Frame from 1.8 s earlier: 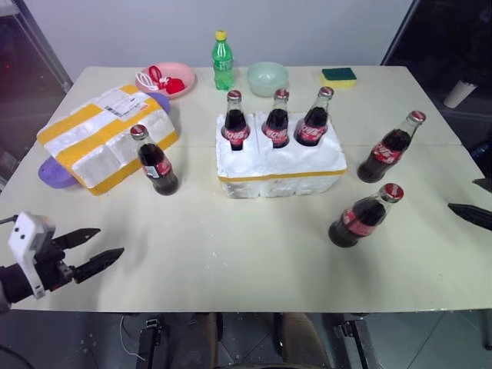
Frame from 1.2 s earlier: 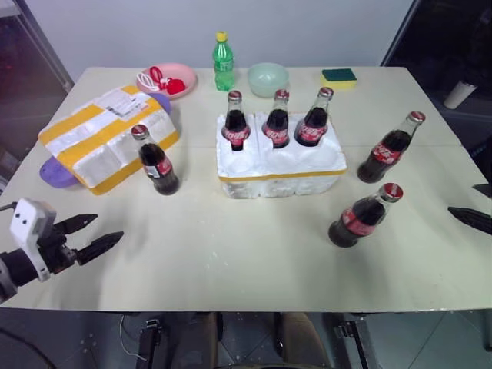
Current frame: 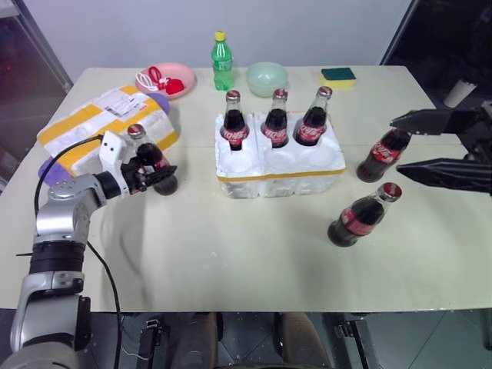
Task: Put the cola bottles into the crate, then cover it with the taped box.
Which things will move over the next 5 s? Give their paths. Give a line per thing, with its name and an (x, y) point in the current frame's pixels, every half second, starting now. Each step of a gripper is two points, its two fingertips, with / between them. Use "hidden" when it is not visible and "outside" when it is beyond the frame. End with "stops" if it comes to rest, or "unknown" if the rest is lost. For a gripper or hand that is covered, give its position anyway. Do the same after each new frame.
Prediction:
glass cola bottle: (155, 162) (192, 144) (229, 125) (238, 137) (240, 152) (240, 152) (240, 152) (239, 152) (238, 152) (233, 152) (231, 151)
glass cola bottle: (362, 218) (362, 218) (362, 218) (362, 218) (362, 218) (362, 218) (362, 218) (369, 202) (377, 184) (315, 112) (282, 138)
left gripper: (155, 155)/(178, 167) (197, 139)/(214, 153) (239, 124)/(250, 138) (248, 131)/(257, 149) (245, 141)/(252, 170) (232, 175)/(233, 210) (240, 175)/(243, 210) (241, 168)/(246, 203) (239, 161)/(247, 196) (225, 147)/(237, 180) (226, 143)/(238, 177)
right gripper: (389, 124)/(396, 168) (396, 130)/(395, 171) (403, 137)/(395, 174) (409, 134)/(395, 167) (414, 145)/(397, 174) (418, 214)/(392, 237) (385, 220)/(359, 238) (373, 196)/(346, 213) (366, 168)/(337, 187) (305, 108)/(281, 123) (275, 129)/(255, 147)

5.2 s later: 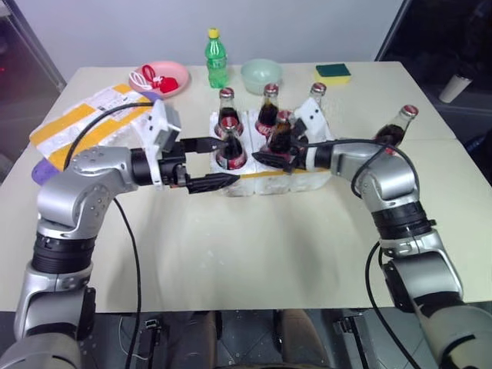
glass cola bottle: (384, 145) (387, 147) (388, 148) (390, 149) (391, 142) (373, 111) (337, 131) (325, 145) stops
left gripper: (228, 143)/(240, 177) (243, 154)/(252, 191) (247, 156)/(255, 193) (246, 155)/(254, 191) (243, 153)/(253, 188) (240, 154)/(250, 189) (239, 155)/(250, 189) (219, 151)/(233, 186) (83, 168)/(106, 190) (59, 166)/(75, 192) (60, 164)/(67, 179)
right gripper: (271, 136)/(251, 155) (391, 151)/(358, 162) (412, 149)/(376, 157) (397, 139)/(368, 148) (390, 130)/(362, 140) (365, 107)/(336, 119) (329, 125)/(306, 140) (348, 110)/(323, 130) (370, 113)/(358, 151) (363, 135)/(355, 178) (370, 137)/(357, 178)

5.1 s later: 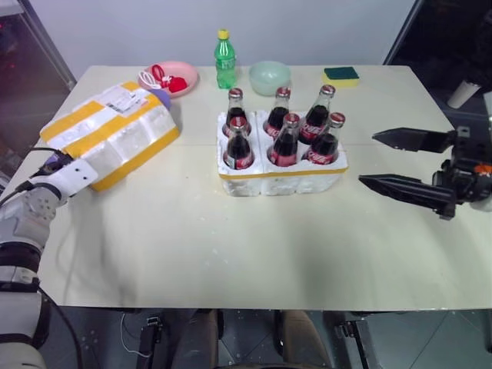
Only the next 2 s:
foam box with yellow tape: (109, 136) (136, 93) (241, 55) (289, 89) (288, 121)
left gripper: (60, 165)/(65, 176) (76, 112)/(81, 123) (162, 68)/(165, 80) (203, 88)/(204, 104) (201, 119)/(202, 145)
right gripper: (372, 137)/(358, 177) (384, 141)/(367, 178) (378, 148)/(361, 183) (380, 149)/(360, 180) (381, 152)/(361, 181)

